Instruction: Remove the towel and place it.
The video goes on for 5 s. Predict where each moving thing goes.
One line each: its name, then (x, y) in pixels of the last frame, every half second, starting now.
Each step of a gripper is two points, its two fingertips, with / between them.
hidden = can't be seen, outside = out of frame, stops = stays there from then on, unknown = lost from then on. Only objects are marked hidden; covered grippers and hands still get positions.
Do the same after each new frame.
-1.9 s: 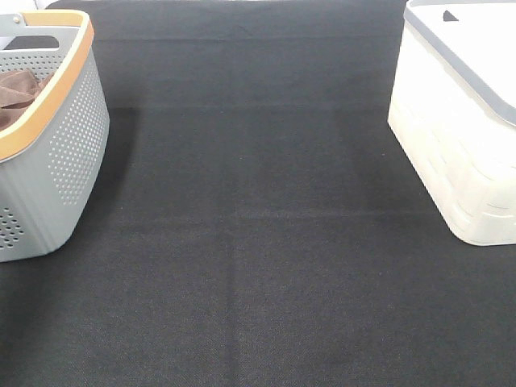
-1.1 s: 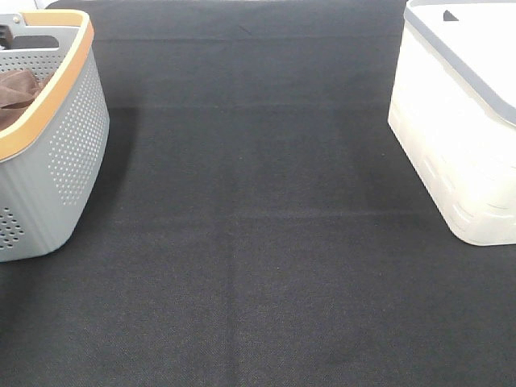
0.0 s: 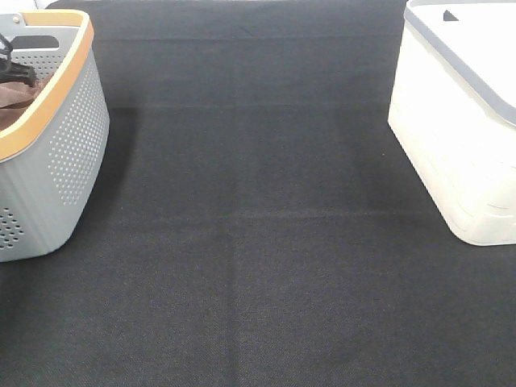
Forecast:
brown towel: (16, 98) (15, 96) (13, 91) (39, 57) (107, 49) (232, 76) (328, 87) (294, 87) (278, 91) (274, 94) (271, 94)
right gripper: outside outside outside outside outside (435, 119)/(438, 95) (321, 101)/(325, 80) (231, 133)/(257, 96) (222, 130)/(254, 92) (249, 120)/(278, 85) (270, 119)/(299, 82)

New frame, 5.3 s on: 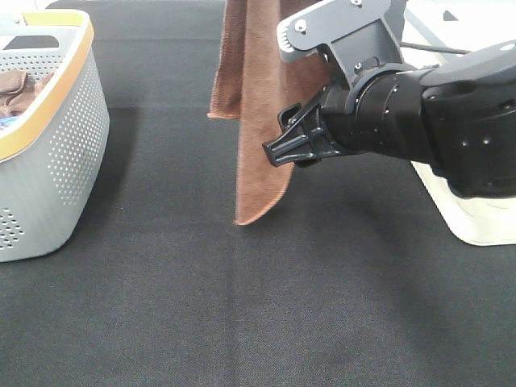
brown towel: (270, 94) (262, 90) (265, 97) (262, 101) (260, 102) (248, 111) (243, 110) (238, 108) (243, 59) (272, 50) (258, 97)
right gripper: (282, 118)/(310, 81) (289, 118)/(316, 84) (306, 105)/(322, 84) (299, 108)/(321, 83) (287, 116)/(318, 84) (299, 107)/(324, 86) (309, 86)/(325, 73) (319, 66)/(325, 59) outside outside (331, 44)/(334, 39)

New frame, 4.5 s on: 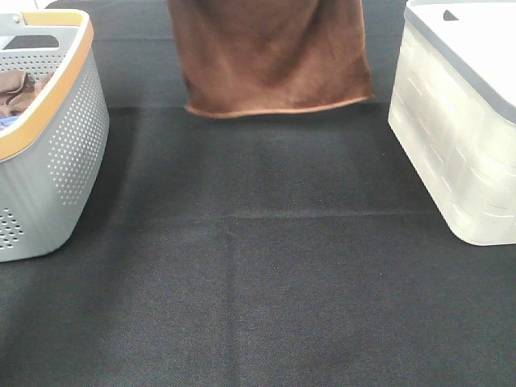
brown towel: (272, 47) (259, 94) (246, 122) (240, 144) (248, 156) (252, 177) (248, 202) (242, 217) (239, 213) (256, 222) (265, 227)
left gripper: outside (165, 76)/(171, 74) (149, 116)/(155, 116) (137, 153)/(144, 153) (136, 175)/(142, 175) (129, 214)/(136, 214) (108, 239)/(133, 244) (92, 237)/(136, 248) (100, 211)/(145, 220) (105, 202)/(149, 213) (105, 202)/(150, 213)
right gripper: outside (331, 44)/(334, 39) (316, 88)/(319, 83) (311, 133)/(314, 128) (331, 172)/(334, 167) (345, 214)/(348, 209) (348, 245)/(352, 240) (352, 246)/(356, 241) (365, 203)/(370, 195) (369, 192)/(385, 169) (372, 191)/(394, 163)

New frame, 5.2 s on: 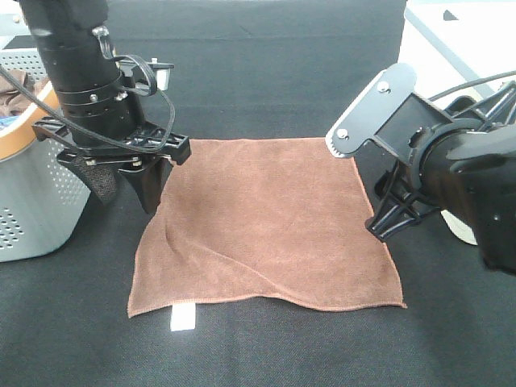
left gripper: (105, 202)/(150, 214) (105, 202)/(150, 214) (105, 202)/(150, 214) (105, 202)/(150, 214) (105, 202)/(150, 214) (85, 149)/(137, 164) outside outside outside outside outside
right gripper: (376, 189)/(397, 161) (341, 135)/(363, 106) (244, 121)/(253, 89) (190, 232)/(183, 217) (232, 301)/(223, 285) (330, 259)/(336, 233) outside outside outside outside outside

